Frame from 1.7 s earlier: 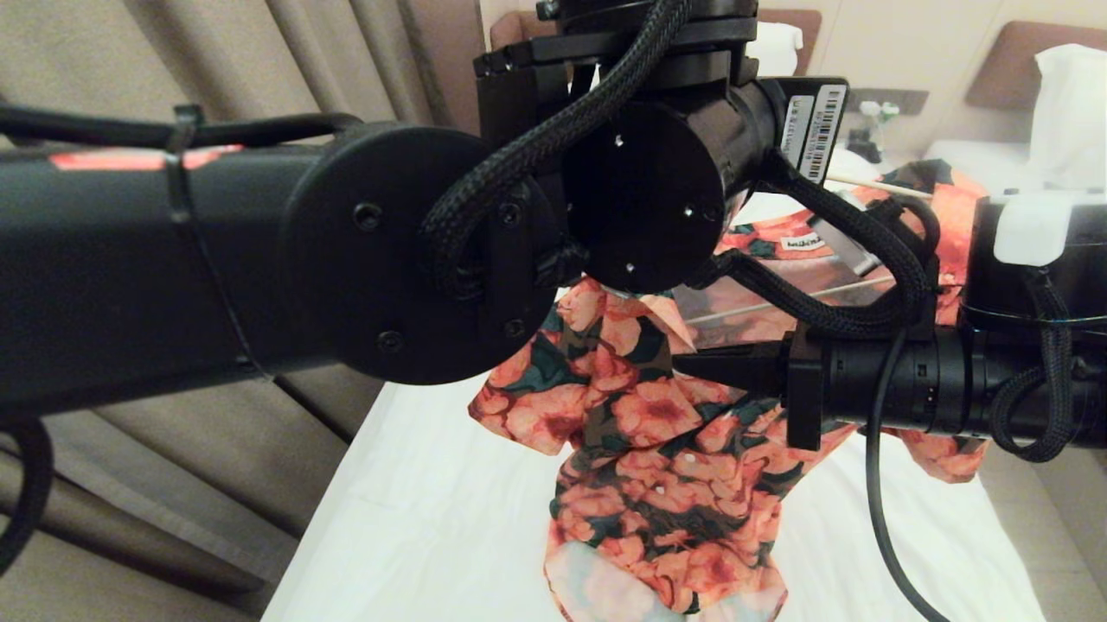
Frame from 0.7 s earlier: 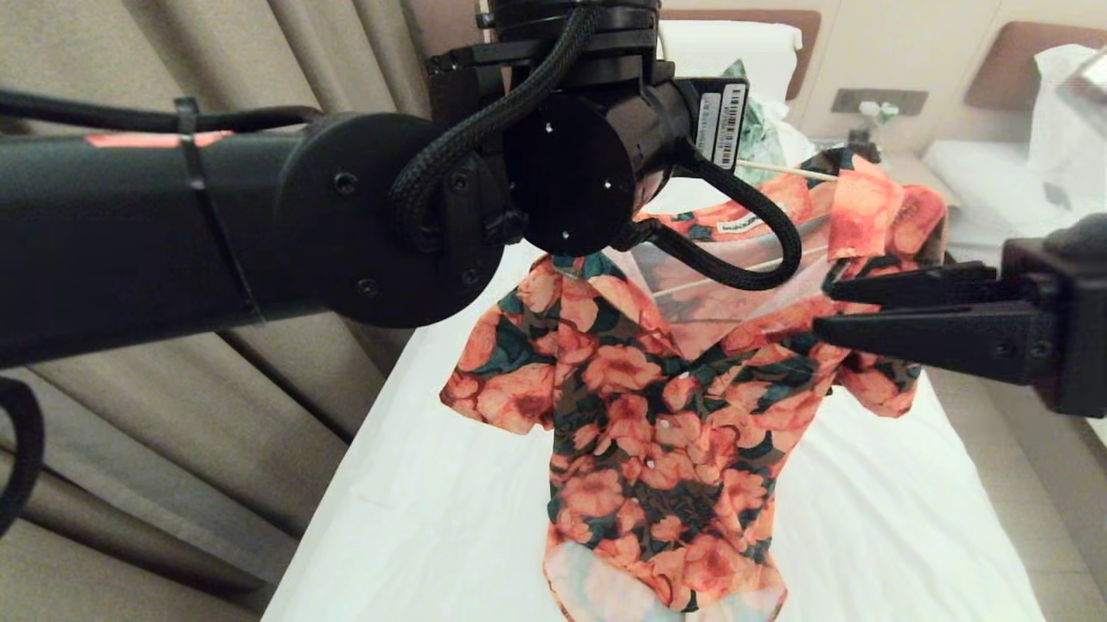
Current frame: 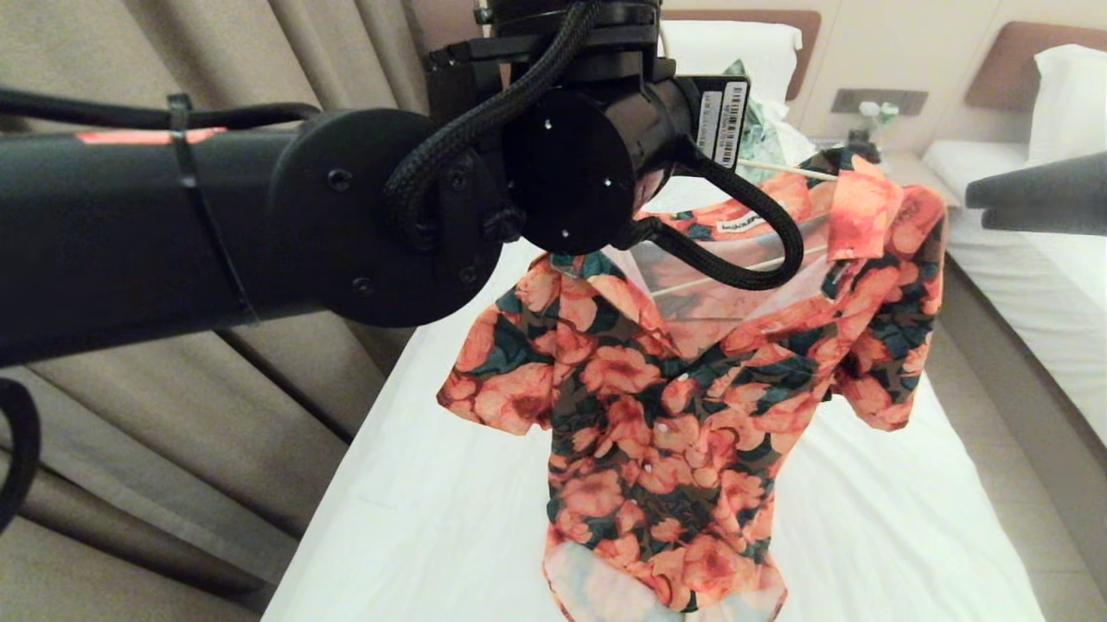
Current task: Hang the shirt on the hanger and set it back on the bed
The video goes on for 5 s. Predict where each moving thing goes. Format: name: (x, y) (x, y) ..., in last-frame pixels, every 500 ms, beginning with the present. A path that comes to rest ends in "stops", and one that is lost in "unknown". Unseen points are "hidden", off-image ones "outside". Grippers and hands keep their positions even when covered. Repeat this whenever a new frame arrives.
orange floral shirt: (687, 378) (694, 380) (701, 381) (709, 383) (729, 393) (757, 396) (787, 399) (758, 391) (729, 383) (705, 376) (703, 374)
cream wire hanger: (706, 218) (716, 221) (727, 225) (738, 230) (755, 251) (771, 276) (787, 301) (764, 268) (741, 235) (722, 208) (717, 204)
robot's left gripper: (674, 108) (688, 104) (698, 106) (706, 115) (725, 134) (765, 177) (778, 179) (749, 150) (706, 110) (692, 85) (690, 83)
robot's right gripper: (1019, 205) (912, 231) (867, 240) (877, 235) (895, 227) (931, 213) (945, 212) (928, 233) (935, 244) (929, 253) (990, 281)

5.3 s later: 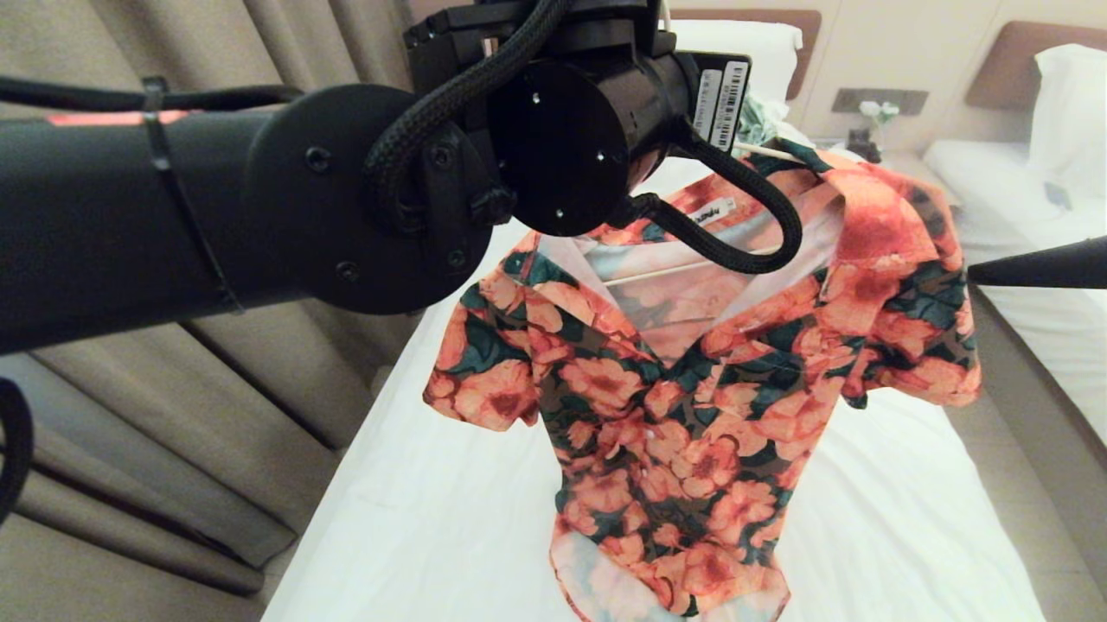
orange floral shirt: (695, 370) (688, 369) (706, 356) (678, 333) (672, 326) (670, 323) (671, 324) (671, 330) (674, 343) (679, 362) (683, 366)
cream wire hanger: (699, 200) (702, 194) (718, 173) (679, 153) (668, 146) (664, 142) (665, 144) (675, 156) (690, 177) (708, 204) (716, 209)
robot's left gripper: (673, 84) (684, 68) (689, 21) outside outside outside outside outside (688, 18) (708, 60) (718, 69)
robot's right gripper: (1021, 268) outside outside outside outside outside outside (1042, 320) (948, 298) (918, 312) (880, 298)

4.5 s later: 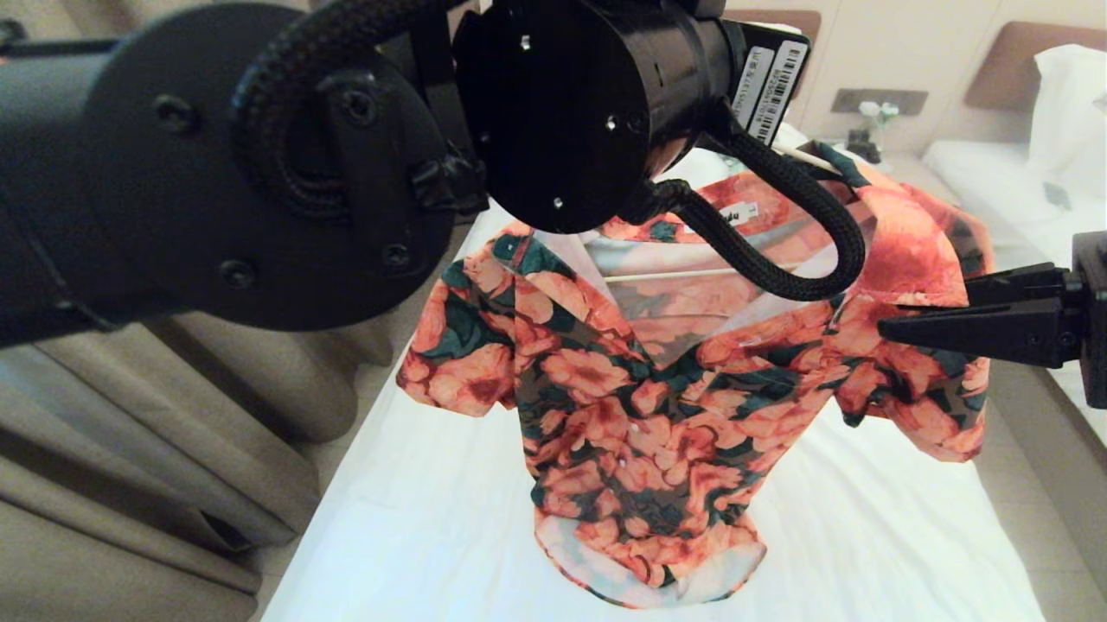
orange floral shirt: (680, 363) (683, 366) (686, 369) (692, 371) (683, 366) (660, 361) (626, 400) (589, 461) (562, 506) stops
cream wire hanger: (709, 206) (716, 210) (724, 214) (718, 220) (698, 225) (675, 217) (674, 239) (684, 280) (681, 328) (638, 399) (596, 469)
robot's left gripper: (709, 61) (718, 69) (721, 69) (711, 81) (664, 111) (633, 110) (624, 105) (628, 132) (669, 287) (613, 402) (591, 439)
robot's right gripper: (917, 313) (877, 298) (841, 276) (856, 258) (933, 218) (905, 239) (899, 247) (905, 264) (944, 238) (948, 230) (936, 236)

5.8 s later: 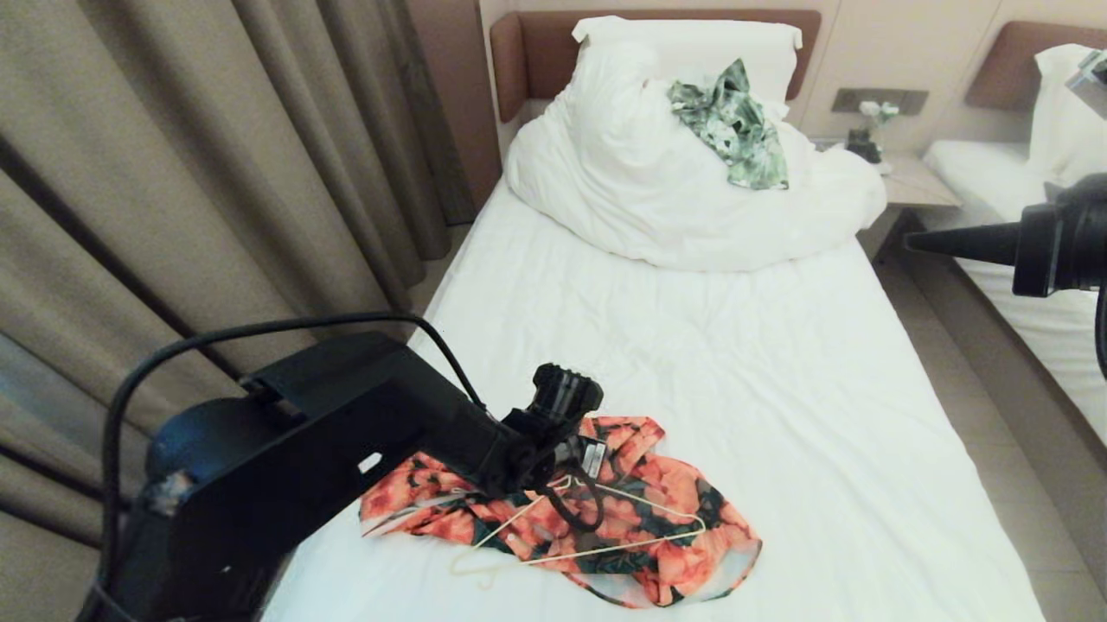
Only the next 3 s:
robot's left gripper: (573, 447) (490, 386) (131, 268) outside outside outside outside
robot's right gripper: (918, 245) (871, 363) (985, 449) outside outside outside outside

